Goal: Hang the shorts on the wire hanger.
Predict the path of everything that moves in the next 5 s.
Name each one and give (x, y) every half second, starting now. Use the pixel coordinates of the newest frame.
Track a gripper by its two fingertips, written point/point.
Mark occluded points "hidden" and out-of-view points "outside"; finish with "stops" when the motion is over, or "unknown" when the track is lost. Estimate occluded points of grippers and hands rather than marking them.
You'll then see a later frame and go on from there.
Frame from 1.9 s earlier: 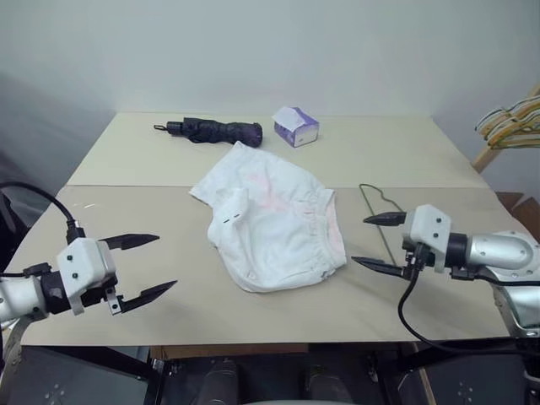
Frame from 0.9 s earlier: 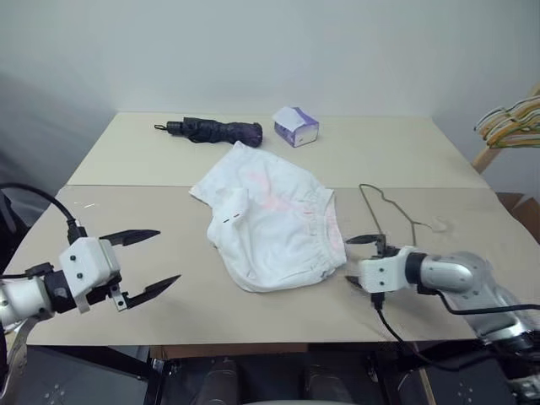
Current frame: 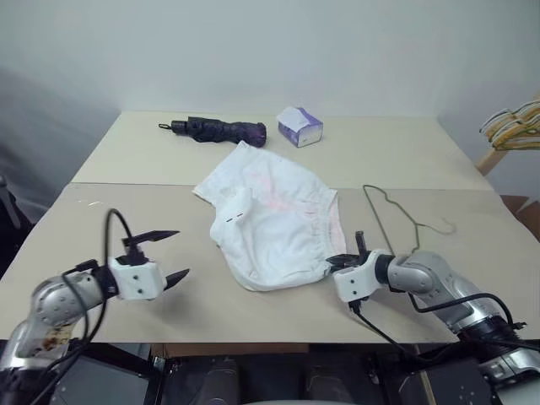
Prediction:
white shorts: (269, 221) (269, 221) (268, 219) (260, 224) (253, 253) (256, 263) (257, 265) (257, 267) (257, 268) (253, 270) (249, 273)
green wire hanger: (394, 224) (394, 224) (394, 224) (394, 224) (394, 224) (394, 224) (394, 224) (394, 224) (391, 220) (350, 204) (310, 187)
left gripper: (180, 232)/(190, 269) (216, 218)/(221, 249) (220, 229)/(219, 232) (188, 267)/(186, 270) (167, 325)/(165, 329) (184, 340)/(181, 344) (194, 300)/(197, 318) (205, 260)/(213, 292) (215, 221)/(228, 264) (226, 215)/(236, 246) (238, 210)/(245, 228)
right gripper: (326, 260)/(329, 268) (325, 260)/(328, 268) (324, 260)/(327, 268) (328, 265)/(330, 272) (336, 290)/(337, 296) (344, 294)/(347, 302) (363, 280)/(366, 287) (382, 266)/(385, 271) (396, 256)/(399, 259) (373, 226)/(375, 230) (350, 196)/(351, 200)

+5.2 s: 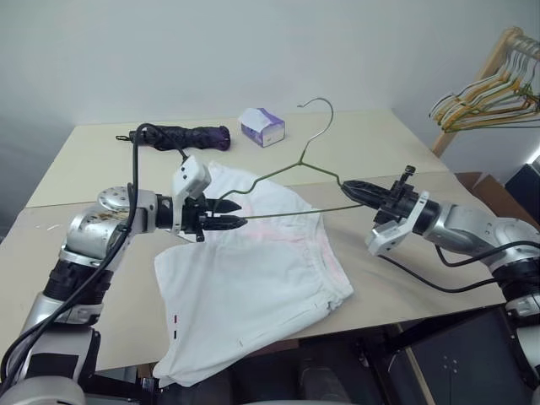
white shorts: (247, 273) (247, 273) (249, 273) (255, 269) (256, 268) (256, 268) (256, 268) (256, 268) (256, 268) (256, 267) (265, 265)
green wire hanger: (294, 181) (293, 185) (284, 195) (289, 214) (290, 219) (331, 234) (386, 251) (400, 253) (399, 255) (390, 248) (398, 241)
left gripper: (242, 208)/(248, 221) (243, 217)/(244, 221) (232, 224)/(232, 228) (230, 234)/(230, 238) (235, 237)/(235, 241) (233, 220)/(237, 242) (233, 199)/(241, 239) (239, 205)/(245, 245) (238, 207)/(245, 248) stops
right gripper: (341, 184)/(341, 188) (343, 183)/(340, 194) (351, 189)/(341, 228) (337, 219)/(337, 250) (329, 243)/(329, 247) (355, 270)/(355, 274) (393, 302)/(393, 305) (398, 304)/(398, 307) (401, 309)/(401, 312) (398, 301)/(398, 303) (405, 294)/(405, 296)

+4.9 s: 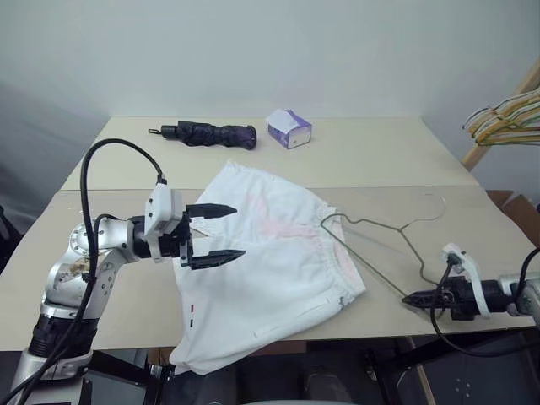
white shorts: (261, 266) (269, 264) (273, 263) (274, 262) (274, 262) (274, 262) (271, 261) (269, 258) (262, 257) stops
green wire hanger: (391, 246) (403, 241) (409, 241) (401, 237) (383, 232) (376, 228) (372, 223) (366, 215) (359, 209) (353, 205) (380, 230)
left gripper: (237, 210)/(246, 251) (237, 209)/(246, 250) (237, 208)/(246, 249) (236, 207)/(245, 249) (232, 206)/(241, 248) (230, 206)/(240, 248) (232, 204)/(242, 246) (234, 202)/(245, 243) (233, 202)/(245, 242) (233, 201)/(245, 241) (238, 199)/(248, 239)
right gripper: (402, 299)/(402, 301) (407, 293)/(407, 295) (409, 292)/(409, 294) (404, 286)/(404, 289) (394, 278)/(394, 281) (391, 274)/(392, 276) (391, 269)/(392, 271) (384, 257)/(385, 259) (377, 252)/(378, 254) (368, 247)/(369, 249) (380, 275)/(380, 278)

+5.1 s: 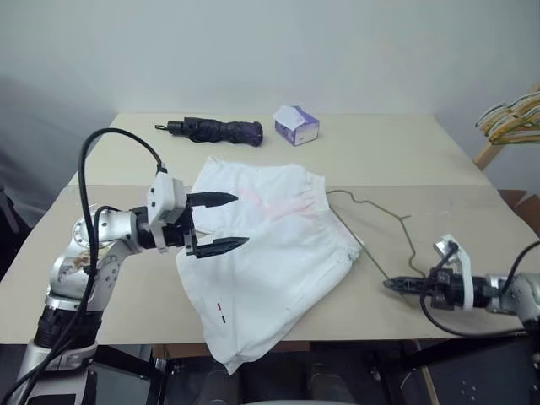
white shorts: (260, 253) (255, 255) (252, 257) (247, 267) stops
green wire hanger: (386, 236) (389, 241) (395, 240) (402, 247) (396, 238) (397, 236) (394, 239) (392, 244) (392, 248) (384, 245) (373, 240)
left gripper: (239, 198)/(249, 239) (242, 201)/(252, 241) (244, 207)/(254, 246) (242, 209)/(253, 250) (242, 209)/(252, 249) (241, 209)/(251, 249) (239, 210)/(250, 250) (239, 209)/(250, 250) (239, 211)/(250, 251) (240, 216)/(251, 257) (240, 218)/(251, 258)
right gripper: (383, 282)/(383, 285) (397, 290)/(398, 293) (418, 289)/(418, 292) (427, 303)/(428, 305) (414, 291)/(415, 293) (411, 287)/(412, 290) (409, 290)/(410, 293) (408, 296)/(409, 299) (410, 302)/(410, 305) (402, 296)/(403, 300) (390, 290)/(390, 293)

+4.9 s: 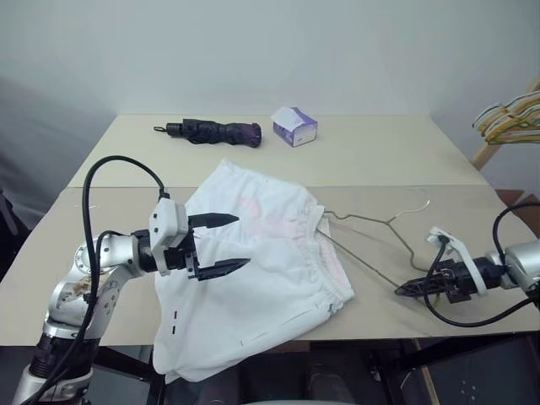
white shorts: (246, 272) (245, 272) (248, 269) (247, 263) (229, 267) (224, 271) (219, 275) (217, 276) (215, 277) (218, 277) (231, 279)
green wire hanger: (378, 240) (358, 238) (351, 228) (340, 208) (288, 211) (282, 213) (276, 215) (278, 207) (282, 198) (280, 199) (270, 213)
left gripper: (240, 219)/(251, 259) (240, 216)/(251, 256) (239, 214)/(250, 254) (235, 195)/(246, 237) (227, 151)/(233, 193) (226, 186)/(230, 210) (225, 221)/(227, 228) (226, 226)/(228, 229) (229, 224)/(231, 228) (227, 226)/(230, 229) (220, 232)/(222, 235)
right gripper: (394, 291)/(395, 294) (374, 285)/(375, 289) (365, 274)/(366, 277) (361, 251)/(362, 254) (332, 240)/(332, 243) (329, 242)/(329, 246) (326, 244)/(326, 248) (334, 246)/(326, 258) (336, 252)/(322, 272) (301, 260)/(302, 263) (315, 254)/(316, 257)

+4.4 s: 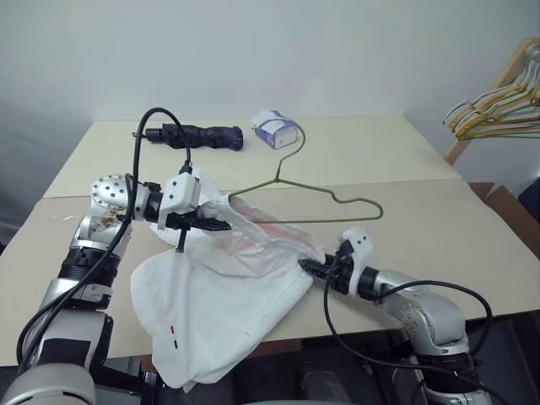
white shorts: (215, 277) (228, 279) (241, 281) (256, 279) (279, 271) (297, 266) (297, 264) (305, 264) (346, 257) (429, 237) (490, 227)
green wire hanger: (282, 196) (272, 210) (262, 224) (262, 229) (275, 212) (287, 202) (291, 200) (316, 200) (391, 204) (486, 189) hidden
left gripper: (229, 224)/(231, 228) (221, 231)/(223, 234) (214, 237)/(216, 240) (214, 238)/(216, 241) (224, 228)/(226, 232) (234, 222)/(236, 226) (235, 215)/(237, 225) (244, 182)/(248, 217) (276, 121)/(297, 151) (294, 91)/(324, 121) (296, 86)/(327, 119)
right gripper: (298, 261)/(299, 264) (312, 255)/(313, 258) (326, 249)/(327, 252) (333, 240)/(332, 246) (347, 210)/(339, 233) (342, 204)/(337, 232) (333, 224)/(332, 229) (351, 240)/(351, 245) (399, 248)/(399, 253) (477, 228)/(477, 233) outside

